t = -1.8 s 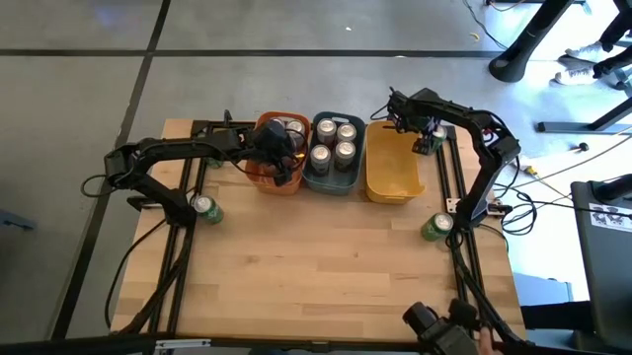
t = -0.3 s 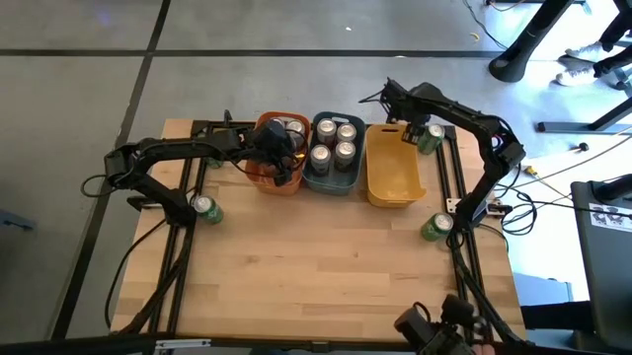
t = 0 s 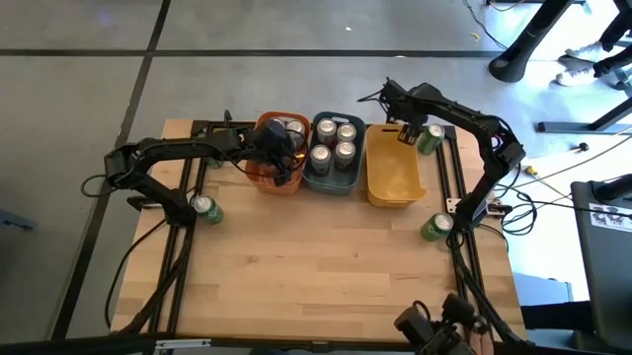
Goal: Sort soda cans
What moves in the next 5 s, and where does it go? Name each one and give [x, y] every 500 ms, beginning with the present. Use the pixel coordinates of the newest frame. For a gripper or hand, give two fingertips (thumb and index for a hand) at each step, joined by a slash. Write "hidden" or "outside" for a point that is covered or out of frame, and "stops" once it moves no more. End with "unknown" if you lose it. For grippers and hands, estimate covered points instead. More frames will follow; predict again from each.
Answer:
green soda can: [431, 139] [431, 139] [431, 139] [432, 139] [433, 139] [435, 139] [434, 142] [430, 146] [425, 151] [424, 155] [426, 157]
human hand: [473, 334]/[486, 332] [475, 343]/[491, 329] [482, 344]/[492, 324] [478, 339]/[487, 318] [475, 337]/[484, 316] [474, 338]/[484, 322] [474, 341]/[485, 327] [474, 344]/[484, 330] [474, 347]/[484, 332] outside outside
robot's right gripper: [418, 127]/[424, 113] [422, 129]/[432, 110] [424, 139]/[433, 122] [429, 139]/[437, 122] [431, 146]/[437, 128] [435, 144]/[439, 129] [436, 144]/[441, 130] [439, 144]/[443, 131] [432, 147]/[435, 138] [417, 156]/[431, 142] [419, 157]/[434, 147]

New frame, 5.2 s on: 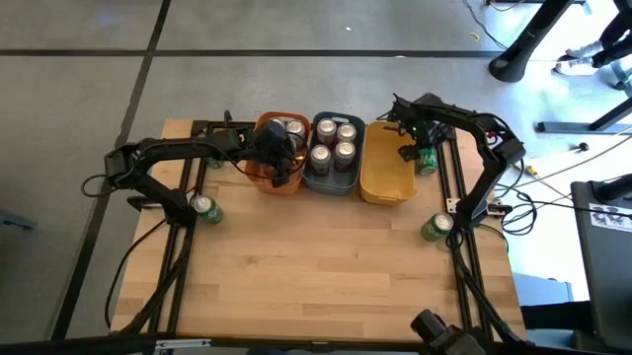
green soda can: [428, 157] [428, 157] [428, 154] [427, 158] [426, 168] [429, 168] stops
yellow plastic bin: [388, 163] [387, 162] [386, 160] [387, 163] [389, 170] [388, 171] [387, 172] [386, 172] [386, 172] [388, 173] [392, 177]
robot's right gripper: [420, 159]/[435, 149] [416, 161]/[432, 154] [417, 162]/[432, 154] [418, 166]/[432, 158] [415, 174]/[430, 167] [421, 170]/[437, 163] [422, 166]/[439, 158] [423, 172]/[439, 164] [423, 172]/[439, 164] [419, 175]/[439, 164] [417, 176]/[435, 167]

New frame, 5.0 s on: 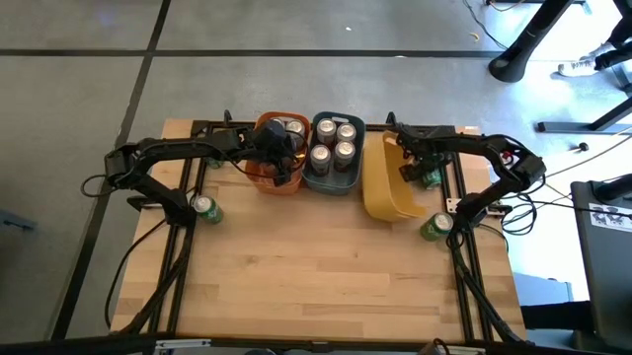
green soda can: [430, 172] [431, 166] [434, 159] [432, 154] [378, 169] [339, 217] [327, 240] [306, 250] stops
robot's left gripper: [292, 150]/[297, 168] [292, 150]/[297, 168] [292, 150]/[297, 168] [292, 150]/[296, 169] [305, 166]/[306, 186] [304, 201]/[305, 222] [309, 224]/[312, 245] [290, 229]/[295, 248] [271, 228]/[278, 246] [276, 226]/[283, 245] [283, 227]/[290, 246]
robot's right gripper: [417, 176]/[435, 167] [419, 170]/[435, 163] [425, 163]/[442, 154] [420, 157]/[436, 147] [369, 178]/[378, 165] [335, 228]/[339, 211] [326, 252]/[329, 233] [299, 260]/[304, 241] [293, 255]/[298, 237] stops

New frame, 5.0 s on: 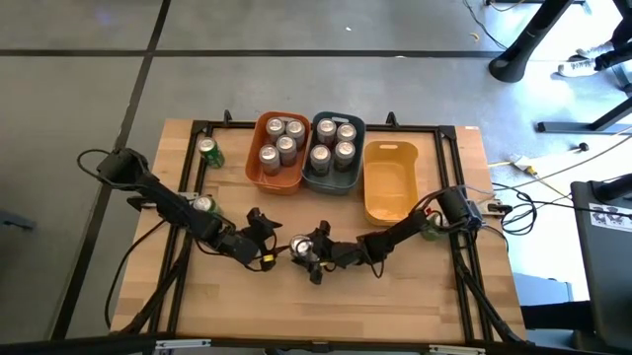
robot's left gripper: [283, 227]/[290, 246] [284, 227]/[290, 246] [284, 226]/[291, 246] [276, 231]/[279, 253] [282, 234]/[282, 259] [286, 239]/[287, 264] [295, 244]/[297, 268] [311, 247]/[313, 271] [315, 250]/[317, 268] [312, 237]/[314, 248] [311, 242]/[309, 242]
robot's right gripper: [292, 259]/[297, 239] [293, 263]/[296, 243] [293, 264]/[297, 239] [309, 271]/[309, 246] [323, 267]/[324, 241] [325, 263]/[327, 237] [327, 263]/[331, 239] [326, 264]/[329, 239] [326, 266]/[329, 242] [328, 278]/[325, 248] [322, 260]/[319, 247]

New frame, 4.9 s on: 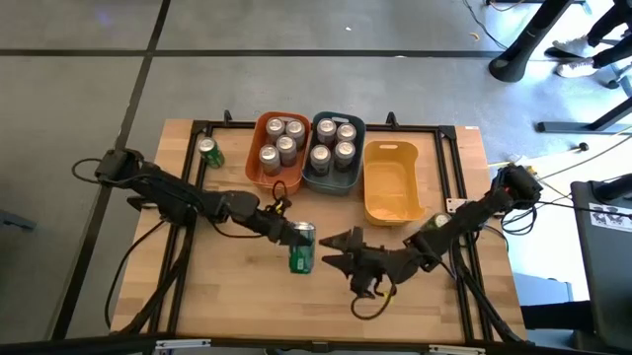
green soda can: [302, 248] [302, 244] [305, 240] [306, 234] [308, 229] [310, 221] [310, 217] [308, 213] [314, 197] [342, 172] [372, 159]
robot's left gripper: [311, 242]/[311, 243] [312, 240]/[310, 238] [314, 234]/[313, 231] [314, 232]/[314, 230] [318, 215]/[316, 215] [318, 213]/[316, 213] [318, 207]/[314, 210] [317, 205]/[316, 205] [316, 195]/[313, 197] [287, 154]/[285, 166] [273, 155]/[276, 173]
robot's right gripper: [322, 258]/[319, 241] [312, 257]/[306, 254] [302, 255]/[296, 250] [292, 242]/[287, 237] [294, 249]/[293, 243] [296, 240]/[295, 234] [296, 234]/[294, 229] [294, 226]/[292, 220] [292, 213]/[290, 208] [323, 171]/[329, 155] [362, 158]/[373, 139]

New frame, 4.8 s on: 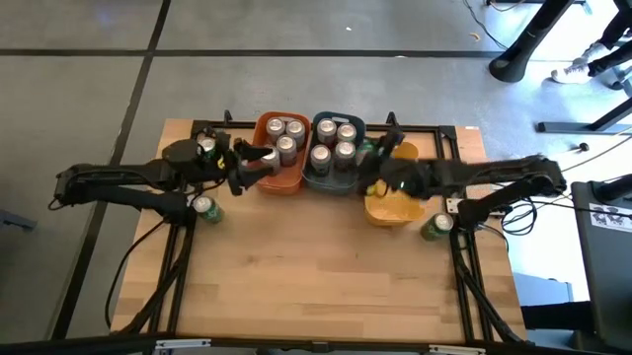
green soda can: [368, 158] [378, 161] [386, 163] [385, 163] [383, 165] stops
robot's left gripper: [274, 151]/[274, 168] [274, 152]/[277, 175] [274, 152]/[278, 177] [275, 154]/[279, 179] [281, 158]/[286, 183] [281, 158]/[286, 183] [281, 158]/[286, 183] [281, 159]/[285, 183] [267, 137]/[280, 155] [246, 122]/[264, 132] [238, 113]/[258, 124]
robot's right gripper: [351, 158]/[362, 138] [365, 157]/[377, 142] [370, 155]/[384, 146] [371, 156]/[385, 149] [368, 160]/[383, 152] [367, 162]/[383, 152] [362, 159]/[379, 147] [368, 152]/[384, 139] [363, 157]/[371, 142] stops

